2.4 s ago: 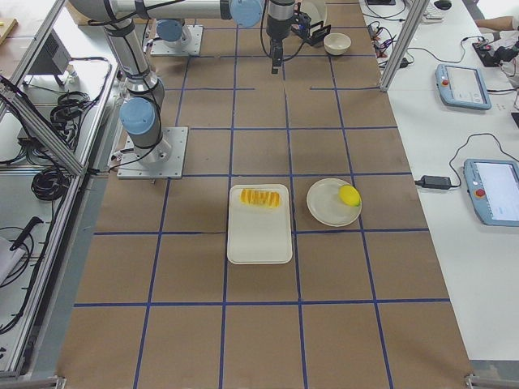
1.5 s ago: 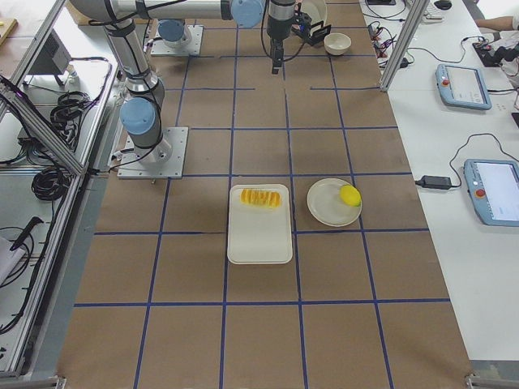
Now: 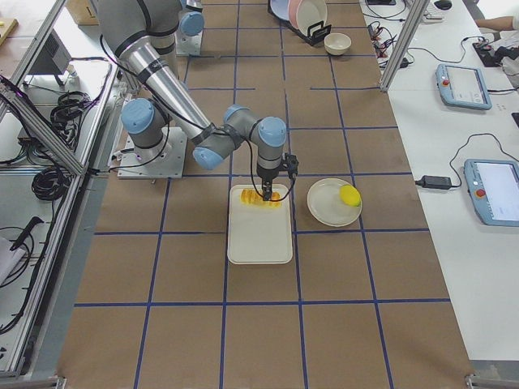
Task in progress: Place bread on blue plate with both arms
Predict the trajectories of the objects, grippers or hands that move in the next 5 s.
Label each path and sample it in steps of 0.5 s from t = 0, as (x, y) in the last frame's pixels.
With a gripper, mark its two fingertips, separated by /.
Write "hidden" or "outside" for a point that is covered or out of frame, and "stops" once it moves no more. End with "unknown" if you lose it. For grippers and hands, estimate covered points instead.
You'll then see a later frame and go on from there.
yellow ridged bread: (260, 198) (260, 198) (260, 197) (260, 189) (264, 158) (264, 126) (260, 99) (256, 89) (253, 79) (249, 69) (259, 70)
blue plate: (283, 5) (283, 5) (283, 5) (283, 5) (283, 5) hidden hidden hidden hidden (286, 31) (279, 52)
robot's left gripper: outside outside outside/(298, 1) outside/(296, 2) (299, 1)/(295, 3) outside outside outside outside (284, 16)/(284, 16) (280, 37)/(280, 37)
robot's right gripper: (265, 184)/(266, 200) (270, 191)/(270, 207) (271, 196)/(272, 202) (270, 185)/(270, 189) (274, 157)/(275, 159) (276, 120)/(277, 121) (270, 96)/(271, 98) (264, 84)/(265, 85) (259, 78)/(259, 80) (259, 69)/(259, 71) (265, 65)/(265, 67)

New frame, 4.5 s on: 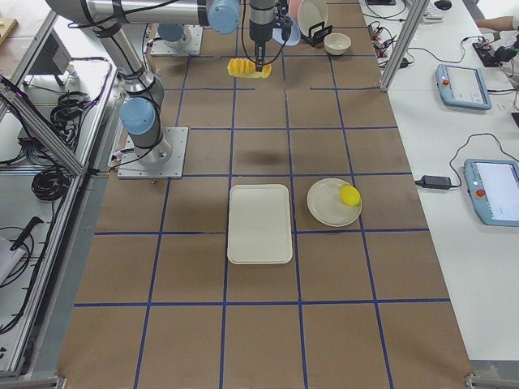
yellow ridged bread: (249, 69) (259, 70) (268, 72) (274, 73) (274, 74) (266, 74) (263, 76) (261, 78) stops
blue plate: (286, 31) (279, 51) (272, 72) (268, 82) (266, 87) stops
robot's left gripper: (284, 15)/(284, 16) (280, 36)/(280, 36) (272, 57)/(272, 57) (272, 56)/(274, 61) (282, 27)/(283, 36) outside outside outside stops
robot's right gripper: (259, 70)/(259, 71) (265, 65)/(265, 67) (277, 69)/(277, 71) (285, 72)/(285, 74) (284, 68)/(285, 69) (274, 72)/(274, 74) (269, 76)/(270, 78) (269, 78)/(270, 80) (265, 76)/(268, 86) (284, 61)/(289, 75) (306, 63)/(313, 78)

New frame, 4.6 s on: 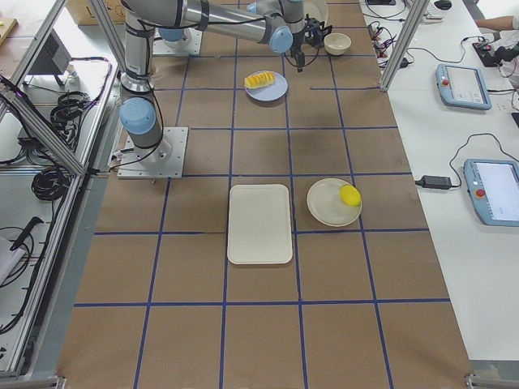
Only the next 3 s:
robot's right gripper: (292, 58)/(298, 72) (305, 66)/(311, 82) (290, 64)/(297, 81) (278, 54)/(278, 72) stops

